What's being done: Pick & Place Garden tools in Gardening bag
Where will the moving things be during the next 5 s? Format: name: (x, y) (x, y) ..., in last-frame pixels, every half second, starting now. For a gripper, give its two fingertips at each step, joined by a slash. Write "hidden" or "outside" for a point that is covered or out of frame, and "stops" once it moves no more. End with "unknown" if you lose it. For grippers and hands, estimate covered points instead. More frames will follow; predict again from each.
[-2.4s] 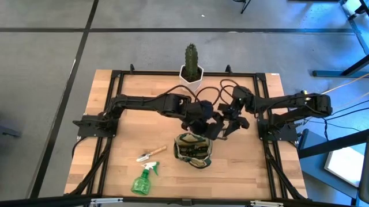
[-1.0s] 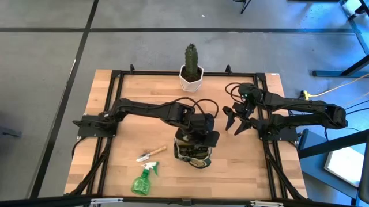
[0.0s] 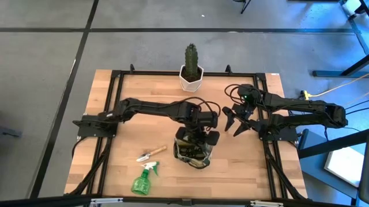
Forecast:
green canvas gardening bag: (193, 150) (194, 151) (194, 151) (197, 151) (199, 151) (205, 151) (208, 151) stops
robot's left gripper: (201, 147)/(202, 148) (202, 148)/(203, 148) (205, 150)/(206, 151) (208, 148)/(209, 149) (211, 146)/(211, 146) (213, 145)/(214, 146) (217, 144)/(218, 144) (218, 144)/(219, 144) (218, 146)/(219, 146) stops
robot's right gripper: (233, 136)/(225, 131) (234, 136)/(226, 132) (234, 137)/(226, 132) (231, 139)/(224, 135) (223, 147)/(219, 141) (219, 145)/(217, 140) (219, 145)/(219, 144) (217, 144)/(216, 143) (216, 143)/(215, 141) (216, 146)/(213, 140) (224, 150)/(220, 144)

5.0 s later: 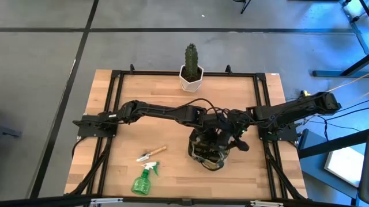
robot's left gripper: (217, 148)/(217, 148) (216, 148)/(217, 148) (215, 149)/(216, 149) (210, 149)/(210, 149) (210, 146)/(210, 146) (215, 146)/(216, 146) (214, 148)/(219, 149) (216, 147)/(223, 149) (221, 149)/(225, 150) (222, 150)/(226, 151) (217, 141)/(220, 142)
robot's right gripper: (224, 150)/(220, 144) (225, 147)/(221, 141) (233, 146)/(230, 140) (227, 152)/(224, 146) (227, 155)/(224, 150) (224, 156)/(220, 150) (223, 156)/(220, 150) (224, 156)/(220, 150) (228, 154)/(225, 148) stops

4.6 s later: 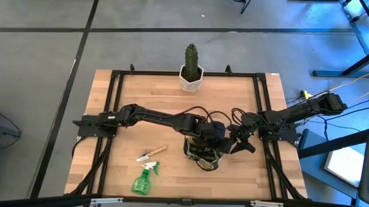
robot's left gripper: (221, 149)/(225, 151) (215, 140)/(218, 141) (211, 141)/(214, 142) (207, 145)/(207, 146) (206, 140)/(206, 140) (203, 139)/(203, 139) (212, 142)/(212, 142) (211, 138)/(211, 138) (217, 138)/(217, 138) (218, 146)/(218, 146) (217, 150)/(217, 150)
robot's right gripper: (230, 153)/(226, 148) (230, 153)/(226, 148) (236, 157)/(231, 153) (235, 153)/(230, 150) (231, 148)/(227, 143) (228, 143)/(228, 143) (222, 139)/(222, 139) (218, 138)/(218, 138) (219, 142)/(219, 142) (221, 147)/(221, 147) (224, 149)/(224, 149)

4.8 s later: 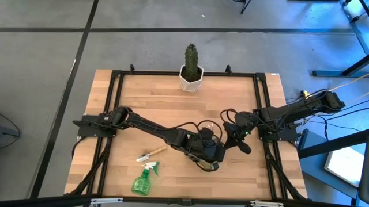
robot's left gripper: (218, 149)/(218, 149) (215, 150)/(215, 150) (211, 143)/(212, 143) (217, 140)/(217, 140) (219, 142)/(219, 142) (220, 147)/(220, 147) (218, 145)/(218, 145) (216, 139)/(216, 139) (200, 147)/(200, 147) (191, 147)/(191, 147) (194, 142)/(194, 142)
robot's right gripper: (224, 149)/(224, 149) (226, 149)/(226, 149) (227, 148)/(227, 148) (220, 143)/(220, 143) (221, 144)/(221, 144) (222, 146)/(222, 146) (226, 146)/(226, 146) (229, 140)/(229, 140) (232, 142)/(232, 142) (227, 148)/(227, 148) (228, 160)/(228, 160)

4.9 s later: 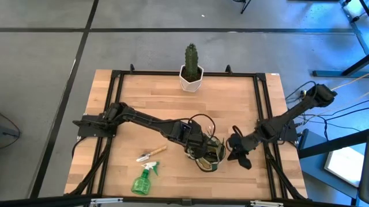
green canvas gardening bag: (205, 153) (201, 152) (198, 149) stops
small metal hand rake: (209, 135) (207, 134) (202, 131) (199, 130) stops
robot's left gripper: (194, 142)/(194, 142) (194, 142)/(194, 142) (189, 138)/(189, 138) (186, 130)/(186, 130) (185, 133)/(185, 133) (186, 139)/(186, 139) (190, 156)/(190, 156) (195, 165)/(195, 165) (177, 142)/(177, 142) (177, 133)/(177, 133) (171, 142)/(171, 142)
robot's right gripper: (228, 159)/(228, 159) (220, 159)/(220, 159) (214, 153)/(214, 153) (214, 150)/(214, 150) (214, 153)/(214, 153) (212, 147)/(212, 147) (215, 146)/(215, 146) (215, 146)/(215, 145) (214, 145)/(214, 145) (224, 151)/(224, 151) (237, 134)/(237, 134)

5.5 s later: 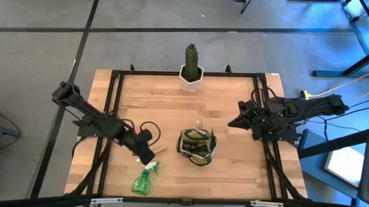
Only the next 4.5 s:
wooden-handled trowel: (152, 154) (152, 154) (152, 154) (152, 154) (152, 153) (152, 153) (152, 153) (153, 152) (157, 151) (162, 149)
robot's left gripper: (150, 154)/(150, 155) (144, 152)/(145, 153) (151, 149)/(153, 155) (151, 152)/(153, 158) (152, 151)/(153, 157) (152, 150)/(153, 153) (152, 150)/(153, 152) (153, 153)/(154, 154) (157, 148)/(158, 148) (162, 146)/(163, 146)
robot's right gripper: (229, 126)/(229, 126) (219, 121)/(219, 121) (217, 121)/(217, 120) (218, 123)/(217, 117) (218, 123)/(217, 117) (215, 126)/(214, 120) (214, 126)/(214, 120) (215, 127)/(214, 121) (211, 136)/(208, 128) (192, 147)/(189, 136)

